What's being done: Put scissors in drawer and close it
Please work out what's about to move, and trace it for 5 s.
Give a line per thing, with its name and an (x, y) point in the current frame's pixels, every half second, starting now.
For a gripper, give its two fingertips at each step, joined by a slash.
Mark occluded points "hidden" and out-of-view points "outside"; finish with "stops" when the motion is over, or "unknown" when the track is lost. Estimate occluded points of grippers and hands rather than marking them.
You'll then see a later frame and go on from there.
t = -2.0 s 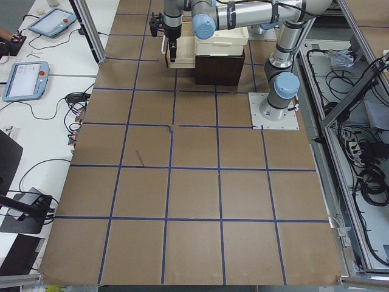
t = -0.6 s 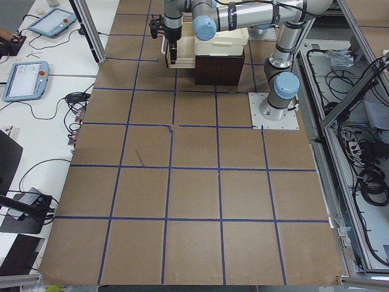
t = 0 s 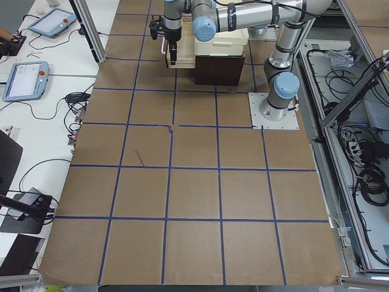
robot's right gripper: (182, 3)/outside (183, 10)/(172, 7) (185, 18)/(174, 16) (186, 20)/(175, 19) (183, 21)/(178, 20) (178, 15)/(173, 15) (174, 9)/(169, 8) (172, 6)/(168, 5) (178, 19)/(172, 18) (180, 32)/(175, 31) (182, 38)/(176, 37)

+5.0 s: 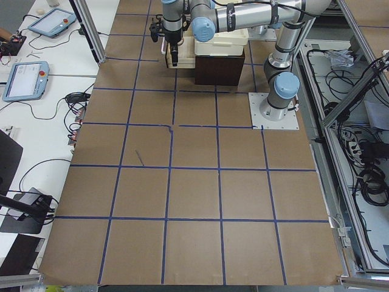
orange-handled scissors: (178, 38) (179, 42) (179, 45) hidden hidden hidden hidden (179, 49) (179, 49) (181, 49) (184, 49)
robot's left gripper: (175, 66)/(174, 53) (175, 67)/(173, 54) (172, 65)/(171, 52) (166, 65)/(165, 51) (158, 66)/(157, 52) (153, 72)/(151, 58) (157, 73)/(155, 59) (163, 73)/(161, 60) (165, 72)/(162, 59) (168, 69)/(165, 56) (171, 67)/(168, 54)
robot's right gripper: (182, 38)/(176, 37) (183, 41)/(178, 41) (183, 45)/(178, 45) (184, 46)/(179, 46) (185, 39)/(173, 38) (183, 11)/(170, 9) outside outside stops

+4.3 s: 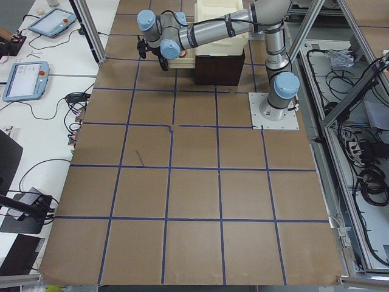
orange-handled scissors: (179, 49) (182, 49) (185, 49) (188, 49) (191, 49) hidden hidden hidden hidden hidden hidden
light wooden drawer with white handle: (181, 46) (184, 46) (187, 46) (191, 46) (194, 46) (197, 46) (200, 46) (204, 46) stops
robot's left gripper: (167, 70)/(164, 57) (170, 68)/(167, 55) (174, 67)/(171, 54) (178, 67)/(174, 54) (180, 66)/(177, 54) (184, 65)/(180, 53) (187, 63)/(184, 51) (191, 63)/(187, 52) (193, 63)/(190, 52) stops

